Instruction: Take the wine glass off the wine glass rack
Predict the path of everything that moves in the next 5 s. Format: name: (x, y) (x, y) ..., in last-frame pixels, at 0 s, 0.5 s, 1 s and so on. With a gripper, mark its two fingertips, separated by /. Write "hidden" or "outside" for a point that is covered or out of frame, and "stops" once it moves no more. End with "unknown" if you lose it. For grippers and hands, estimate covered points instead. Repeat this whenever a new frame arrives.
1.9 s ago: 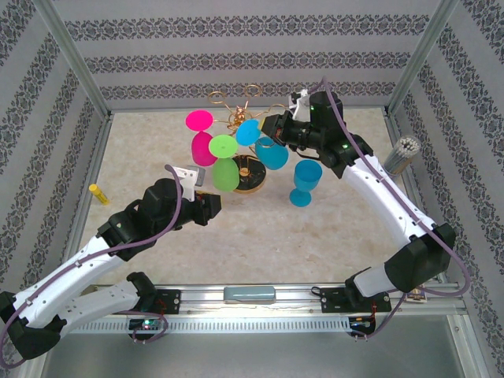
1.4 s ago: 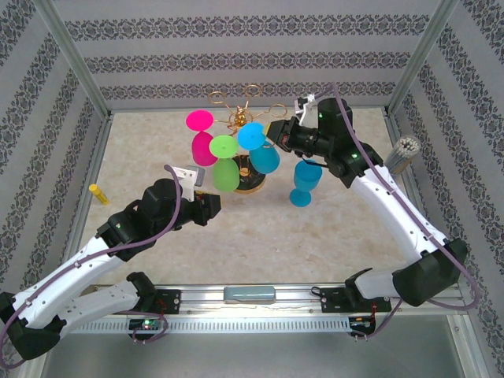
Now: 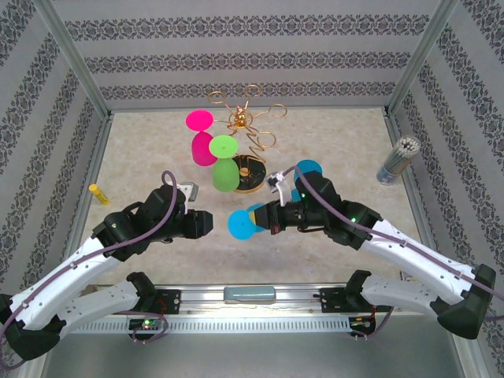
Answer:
blue plastic wine glass: (251, 219) (256, 223) (261, 216) (263, 212) (262, 209) (270, 208) (276, 211) (278, 215) (276, 219) (278, 215) (275, 213)
robot's left gripper: (200, 220)/(211, 221) (200, 233)/(214, 233) (206, 243)/(220, 241) (219, 240)/(232, 235) (228, 237)/(239, 231) (235, 232)/(240, 229) (242, 229)/(242, 229) (243, 230)/(244, 230) (250, 227)/(250, 226) (250, 224)/(250, 224) (247, 222)/(248, 222)
robot's right gripper: (250, 216)/(250, 216) (244, 240)/(244, 240) (244, 239)/(244, 239) (244, 240)/(244, 240) (241, 238)/(241, 238) (241, 237)/(241, 237) (241, 240)/(242, 239) (235, 226)/(245, 217) (265, 197)/(281, 190) (270, 207)/(284, 201) (275, 210)/(288, 205)

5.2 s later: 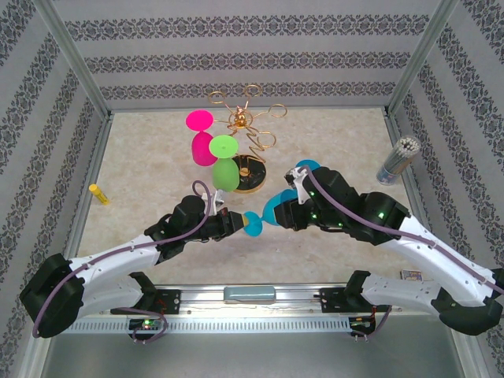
robot's left gripper: (247, 222)/(247, 222) (246, 221)/(246, 221) (234, 222)/(238, 219) (218, 216)/(224, 215) (208, 218)/(215, 218) (206, 218)/(213, 219) (206, 218)/(213, 219) (207, 219)/(214, 219) (207, 219)/(214, 219) (206, 217)/(214, 217) (194, 199)/(202, 198)
robot's right gripper: (276, 212)/(284, 209) (275, 214)/(275, 214) (282, 214)/(282, 214) (279, 212)/(279, 212) (274, 209)/(274, 209) (272, 208)/(272, 208) (271, 208)/(271, 207) (269, 208)/(274, 205) (267, 205)/(278, 199) (270, 183)/(285, 180) (242, 168)/(256, 168)

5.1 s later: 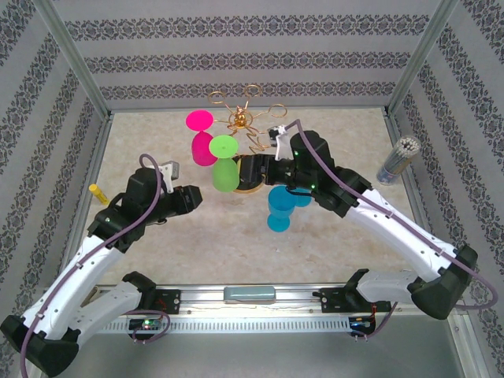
robot's left gripper: (193, 195)/(201, 194) (192, 184)/(200, 182) (193, 180)/(200, 179) stops
robot's right gripper: (239, 165)/(252, 166) (237, 153)/(246, 155) (233, 150)/(241, 154) (232, 149)/(239, 153) (232, 147)/(238, 150) (233, 146)/(238, 149) (234, 146)/(236, 148) (235, 147)/(235, 147) (236, 146)/(236, 146) stops

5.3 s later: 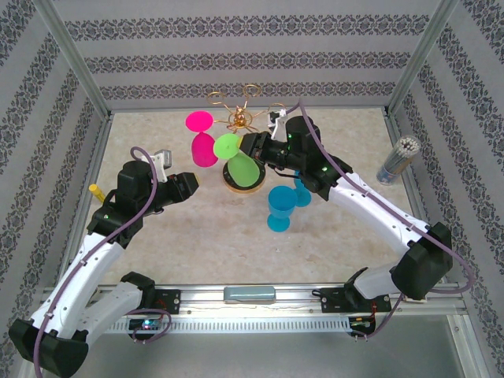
green plastic wine glass: (238, 162) (235, 156) (231, 150) (230, 147) (231, 145) (228, 144) (226, 144) (224, 145) (222, 148) (220, 152) (219, 155)
robot's right gripper: (238, 143)/(240, 144) (238, 142)/(238, 142) (238, 134)/(238, 134) (238, 131)/(238, 131) (239, 129)/(239, 129) (235, 125)/(235, 125) (233, 124)/(233, 125) (231, 128)/(231, 128) (229, 132)/(229, 132) (227, 136)/(227, 136) (226, 139)/(226, 139)

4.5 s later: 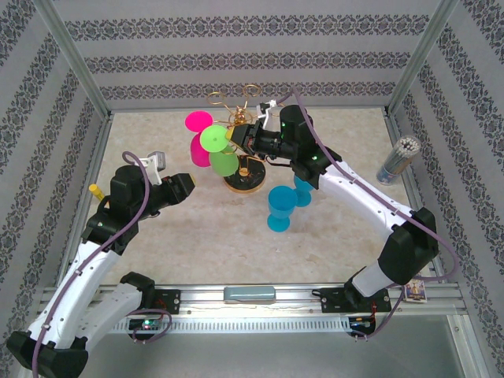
green plastic wine glass: (220, 152) (219, 155) (215, 169) (212, 191) (206, 214) (213, 207) (216, 203) (216, 201) (215, 200) (215, 199) (228, 205)
robot's left gripper: (186, 181)/(194, 179) (183, 183)/(191, 180) (177, 193)/(185, 190) (168, 208)/(177, 204) (166, 219)/(178, 214) (172, 230)/(184, 225) (181, 239)/(192, 233) (187, 241)/(197, 233) (190, 236)/(199, 228) (194, 232)/(199, 228) (201, 225)/(202, 225)
robot's right gripper: (227, 136)/(227, 136) (226, 140)/(226, 140) (223, 152)/(223, 152) (214, 179)/(214, 179) (206, 217)/(206, 217) (205, 234)/(205, 234) (207, 236)/(207, 236) (203, 234)/(203, 234) stops

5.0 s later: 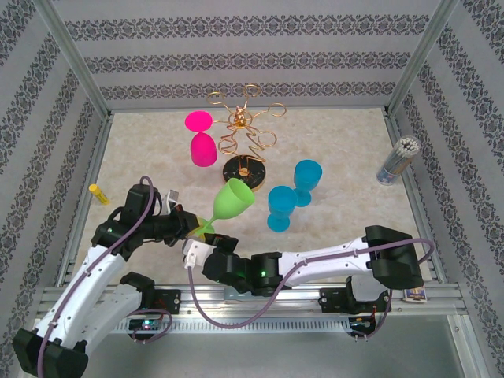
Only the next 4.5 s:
robot's left gripper: (201, 225)/(202, 225) (203, 223)/(203, 223) (204, 217)/(204, 216) (206, 216)/(206, 216) (207, 214)/(207, 214) (207, 213)/(207, 213) (206, 213)/(206, 213) (203, 212)/(205, 209) (190, 213)/(194, 211) (179, 217)/(184, 215)
robot's right gripper: (201, 237)/(201, 237) (201, 230)/(202, 228) (201, 214)/(203, 212) (223, 186)/(235, 179) (221, 198)/(231, 192) (222, 198)/(228, 195) (225, 197)/(225, 196) (228, 194)/(228, 194) (237, 193)/(237, 193) (234, 202)/(234, 202)

